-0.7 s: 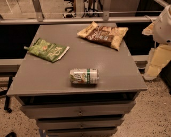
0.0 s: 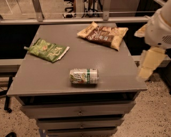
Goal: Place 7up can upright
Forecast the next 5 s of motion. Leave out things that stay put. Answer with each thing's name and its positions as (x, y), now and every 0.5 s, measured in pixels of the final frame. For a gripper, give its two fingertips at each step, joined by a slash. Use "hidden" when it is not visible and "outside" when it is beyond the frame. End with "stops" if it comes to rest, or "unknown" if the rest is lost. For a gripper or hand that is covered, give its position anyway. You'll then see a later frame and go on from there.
7up can: (84, 76) (84, 76) (84, 76) (84, 76) (84, 76) (85, 77) (85, 73) (86, 65) (88, 54) (88, 49) (88, 51)
robot gripper with yellow fingers: (140, 80)/(135, 35) (113, 87)/(111, 42) (93, 94)/(94, 50) (82, 98)/(84, 56) (77, 99)/(80, 60) (74, 96)/(76, 68) (74, 86)/(75, 69) (74, 77)/(75, 61) (75, 64)/(76, 48) (75, 54)/(77, 41) (76, 51)/(78, 40)

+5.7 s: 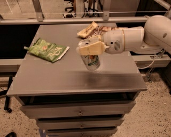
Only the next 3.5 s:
7up can: (89, 55) (91, 57) (91, 59) (90, 62) (90, 63) (90, 63) stops
robot gripper with yellow fingers: (78, 51)/(81, 42) (81, 53)/(84, 44) (81, 56)/(84, 47) (81, 58)/(85, 49) (81, 59)/(85, 49) (94, 64)/(96, 47) (108, 69)/(106, 45) (117, 73)/(114, 44)

